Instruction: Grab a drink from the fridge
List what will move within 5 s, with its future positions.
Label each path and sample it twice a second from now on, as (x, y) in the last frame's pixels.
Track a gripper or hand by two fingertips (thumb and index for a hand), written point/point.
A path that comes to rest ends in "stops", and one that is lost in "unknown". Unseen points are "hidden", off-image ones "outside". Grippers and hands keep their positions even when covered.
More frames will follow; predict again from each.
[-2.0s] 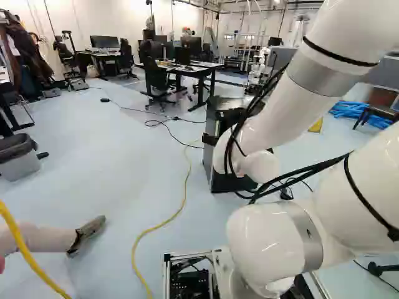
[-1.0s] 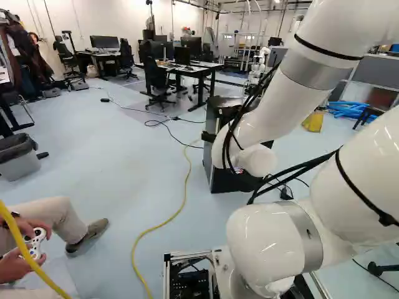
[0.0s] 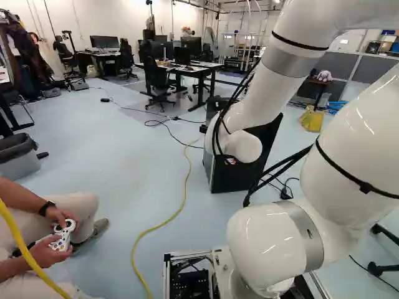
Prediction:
robot's right gripper: (205, 127)/(230, 128) (202, 124)/(227, 126) (201, 120)/(225, 123) (203, 119)/(226, 123) (205, 121)/(227, 126) (209, 124)/(230, 130) (210, 126)/(231, 132) (211, 123)/(231, 130) (213, 121)/(233, 129) (215, 120)/(234, 129) (217, 118)/(235, 128)

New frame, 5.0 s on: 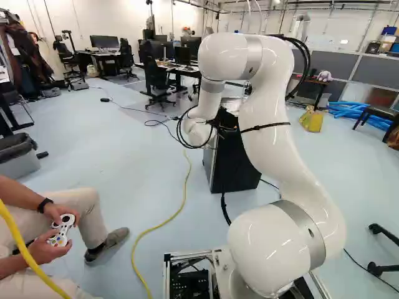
human hand on the left: (59, 231)/(71, 240) (66, 230)/(79, 240) (72, 229)/(84, 239) (71, 229)/(84, 239) (70, 229)/(83, 239) (70, 230)/(82, 239) (70, 230)/(82, 239) (68, 230)/(81, 239) stops
human hand on the right: (60, 223)/(76, 225) (67, 223)/(83, 225) (71, 223)/(87, 223) (69, 223)/(87, 223) (68, 224)/(87, 223) (68, 224)/(86, 224) (68, 224)/(85, 224) (67, 223)/(85, 224) (66, 223)/(84, 224) (65, 224)/(83, 224) (63, 224)/(83, 224)
robot's right gripper: (217, 118)/(235, 128) (217, 118)/(235, 128) (218, 118)/(236, 127) (220, 118)/(238, 127) (221, 118)/(239, 128) (222, 120)/(240, 130) (223, 121)/(242, 131) (223, 122)/(242, 132) (224, 123)/(243, 133) (224, 126)/(243, 135) (224, 126)/(243, 136)

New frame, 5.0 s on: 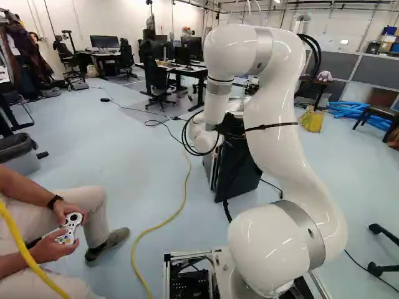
black mini fridge door: (246, 159) (246, 159) (246, 159) (247, 161) (250, 163) (253, 165) (257, 167) (262, 170) (268, 172) (274, 173) (281, 174)
robot's right gripper: (224, 126)/(243, 136) (226, 127)/(245, 137) (228, 128)/(248, 138) (231, 131)/(251, 141) (234, 134)/(255, 145) (240, 137)/(261, 150) (247, 142)/(269, 155) (257, 147)/(280, 162) (268, 152)/(292, 170) (283, 156)/(307, 177) (297, 156)/(321, 179)

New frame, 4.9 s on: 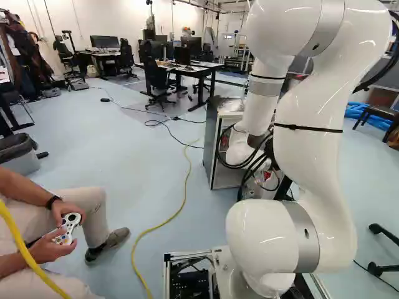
black mini fridge door: (280, 174) (285, 174) (289, 173) (292, 171) stops
robot's right gripper: (294, 157)/(318, 179) (310, 156)/(333, 179) (323, 157)/(345, 182) (329, 157)/(349, 182) (318, 153)/(343, 175) (298, 147)/(326, 165) (278, 142)/(307, 155) (262, 139)/(290, 148) (251, 139)/(276, 145) (242, 141)/(264, 144) (237, 145)/(258, 147)

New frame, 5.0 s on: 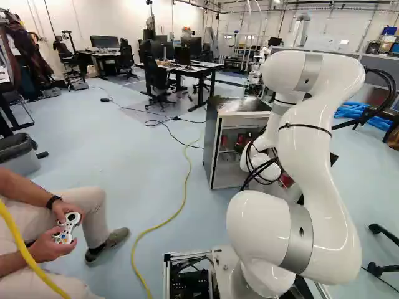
robot's right gripper: (237, 145)/(258, 147) (236, 150)/(256, 152) (235, 153)/(254, 156) (233, 156)/(252, 158) (231, 158)/(249, 160) (231, 159)/(249, 160) (232, 157)/(249, 159) (232, 156)/(249, 157) (233, 153)/(250, 154) (233, 150)/(250, 151) (235, 148)/(252, 150)

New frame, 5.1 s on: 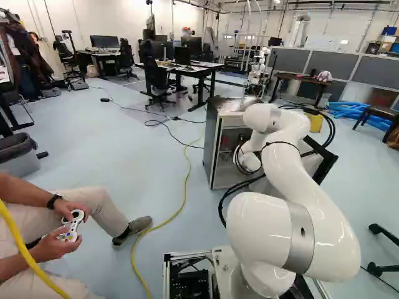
robot's right gripper: (235, 148)/(252, 150) (237, 146)/(254, 149) (237, 145)/(253, 148) (238, 145)/(252, 148) (238, 145)/(251, 147) (238, 144)/(251, 147) (237, 143)/(250, 145) (238, 142)/(251, 145) (239, 142)/(252, 144) stops

